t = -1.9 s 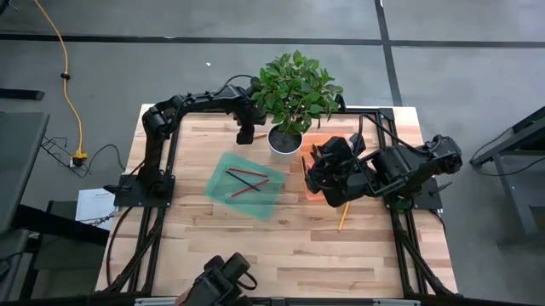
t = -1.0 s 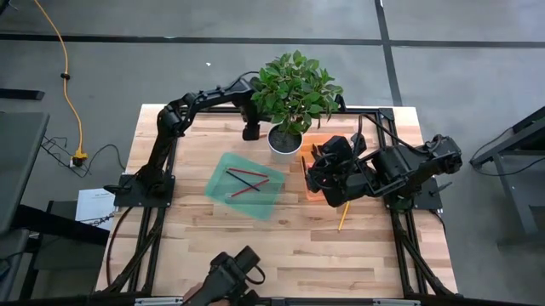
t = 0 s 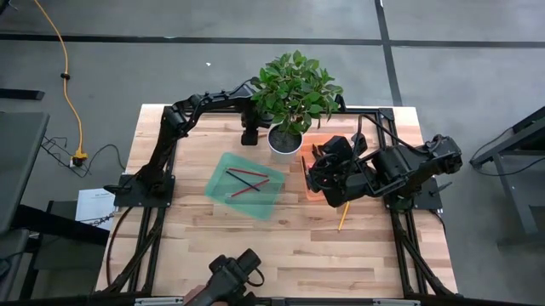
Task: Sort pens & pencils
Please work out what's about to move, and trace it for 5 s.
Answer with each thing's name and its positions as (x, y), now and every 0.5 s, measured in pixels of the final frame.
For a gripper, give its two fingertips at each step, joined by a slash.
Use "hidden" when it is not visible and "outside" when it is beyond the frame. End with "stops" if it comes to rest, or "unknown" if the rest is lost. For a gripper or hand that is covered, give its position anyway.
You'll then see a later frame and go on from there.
orange pencil: (260, 136) (260, 136) (260, 136) (260, 136) (260, 136) (260, 136) (260, 136) (259, 133) (259, 130) (255, 127) (247, 128)
robot's left gripper: (252, 134)/(252, 138) (250, 130)/(250, 134) (251, 131)/(251, 135) (250, 129)/(249, 134) (252, 131)/(251, 136) (251, 132)/(250, 136) (251, 132)/(250, 135) (250, 132)/(250, 133) (246, 126)/(246, 126) (240, 125)/(240, 125) (226, 125)/(226, 125)
robot's right gripper: (313, 152)/(319, 147) (314, 152)/(320, 147) (314, 152)/(320, 147) (314, 152)/(320, 147) (314, 152)/(320, 147) (314, 152)/(320, 147) (315, 152)/(321, 147) (315, 152)/(321, 147) (317, 151)/(323, 146) (325, 143)/(331, 138) (326, 142)/(332, 137)

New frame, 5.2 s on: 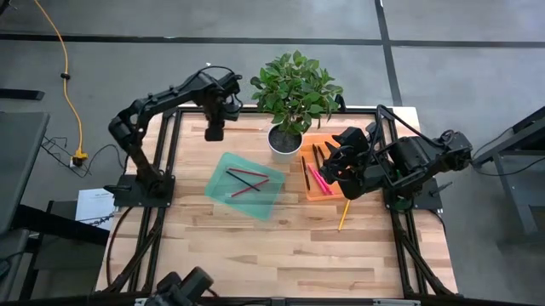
orange pencil: (243, 129) (239, 152) (255, 175) (257, 176) stops
robot's left gripper: (221, 128)/(221, 128) (216, 147)/(216, 147) (229, 169)/(229, 169) (238, 173)/(237, 176) (240, 166)/(237, 177) (249, 168)/(248, 180) (235, 184)/(235, 196) (225, 177)/(229, 188) (227, 176)/(232, 187) (227, 181)/(231, 192) (227, 181)/(231, 192)
robot's right gripper: (326, 142)/(332, 137) (326, 142)/(331, 137) (325, 144)/(331, 139) (325, 150)/(331, 144) (331, 166)/(336, 159) (337, 202)/(340, 195) (331, 220)/(333, 214) (347, 219)/(343, 214) (331, 215)/(327, 210) (347, 219)/(343, 215) (342, 224)/(338, 219)

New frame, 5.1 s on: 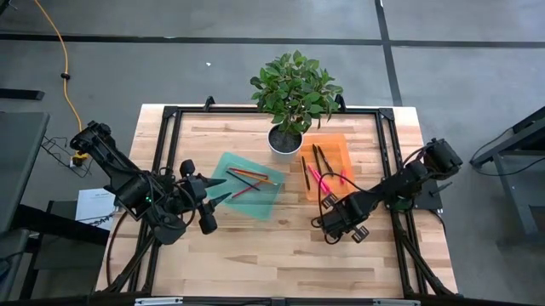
robot's right gripper: (341, 224)/(337, 220) (342, 226)/(338, 221) (342, 227)/(338, 222) (343, 229)/(339, 224) (340, 226)/(337, 223) (338, 225)/(337, 223) (319, 223)/(319, 223) (326, 221)/(325, 218) stops

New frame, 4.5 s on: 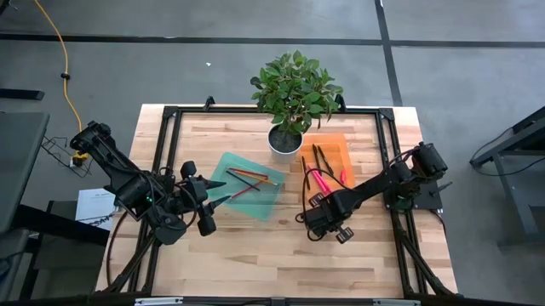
robot's left gripper: (226, 184)/(230, 195) (227, 184)/(230, 195) (227, 184)/(230, 195) (226, 184)/(230, 195) (226, 184)/(230, 195) (226, 184)/(230, 195) (226, 184)/(230, 195) (226, 184)/(230, 195) (225, 183)/(229, 194) (216, 168)/(220, 180) (211, 152)/(215, 164)
robot's right gripper: (327, 224)/(326, 222) (327, 225)/(325, 222) (327, 224)/(323, 219) (326, 223)/(323, 220) (325, 222)/(323, 218) (327, 223)/(325, 219) (325, 221)/(325, 221) (315, 224)/(315, 224) (286, 222)/(286, 222) (255, 199)/(255, 199) (238, 164)/(238, 164)

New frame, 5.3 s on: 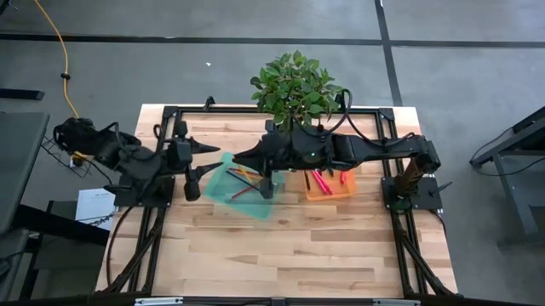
yellow pencil: (244, 171) (240, 152) (238, 144) (238, 144) (238, 143) (238, 142) (238, 141) (237, 155) (246, 168) (248, 180) (250, 185)
robot's left gripper: (219, 151)/(222, 164) (235, 144)/(237, 157) (238, 138)/(239, 151) (241, 138)/(241, 150) (241, 142)/(241, 143) (241, 141)/(241, 142) (240, 140)/(241, 141) (235, 150)/(235, 151) (246, 168)/(246, 169) (240, 177)/(240, 178) (246, 177)/(246, 180)
robot's right gripper: (234, 159)/(234, 159) (234, 141)/(234, 141) (234, 134)/(234, 134) (234, 132)/(234, 132) (234, 132)/(234, 132) (233, 132)/(234, 128) (233, 131)/(235, 122) (258, 113)/(259, 102) (286, 110)/(287, 99) (316, 107)/(317, 97) (313, 114)/(315, 105)

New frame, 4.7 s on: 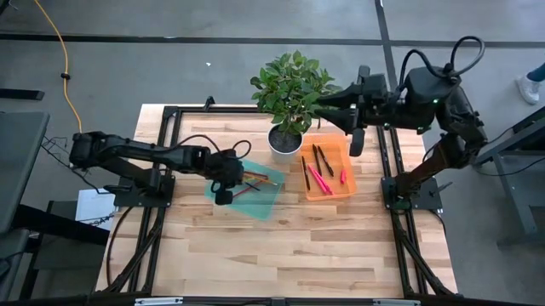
robot's left gripper: (242, 181)/(242, 182) (244, 175)/(243, 183) (242, 154)/(242, 166) (210, 147)/(210, 161) (197, 157)/(197, 170) (193, 159)/(193, 172) (203, 167)/(203, 179) (215, 178)/(215, 189) (216, 184)/(215, 195) stops
robot's right gripper: (314, 110)/(316, 101) (313, 114)/(315, 105) (315, 124)/(317, 115) (317, 119)/(320, 111) (314, 123)/(318, 117) (314, 124)/(318, 118) (317, 127)/(321, 121) (319, 125)/(324, 119) (328, 129)/(332, 123) (374, 126)/(376, 119) (368, 149)/(365, 138)

